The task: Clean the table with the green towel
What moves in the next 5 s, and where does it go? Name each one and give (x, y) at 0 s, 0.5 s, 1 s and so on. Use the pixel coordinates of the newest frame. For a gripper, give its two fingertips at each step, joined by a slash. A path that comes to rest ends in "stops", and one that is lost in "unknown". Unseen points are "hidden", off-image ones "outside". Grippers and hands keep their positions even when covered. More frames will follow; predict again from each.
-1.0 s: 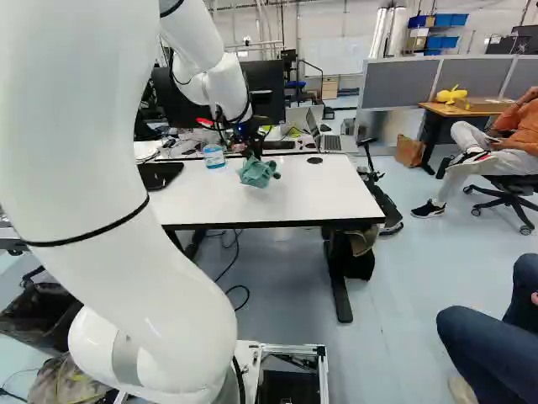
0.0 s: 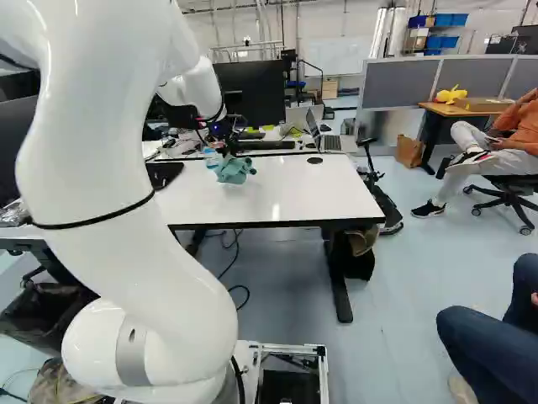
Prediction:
green towel: (234, 169) (222, 169) (214, 170) (216, 182) (219, 191) stops
robot's right gripper: (236, 163)/(239, 163) (223, 163)/(226, 163) (214, 164)/(217, 164) (205, 164)/(224, 162) (197, 163)/(231, 159) (200, 164)/(233, 160) (205, 167)/(238, 163) (212, 171)/(245, 168) (219, 177)/(253, 175) (225, 183)/(260, 182) (228, 188)/(264, 188)

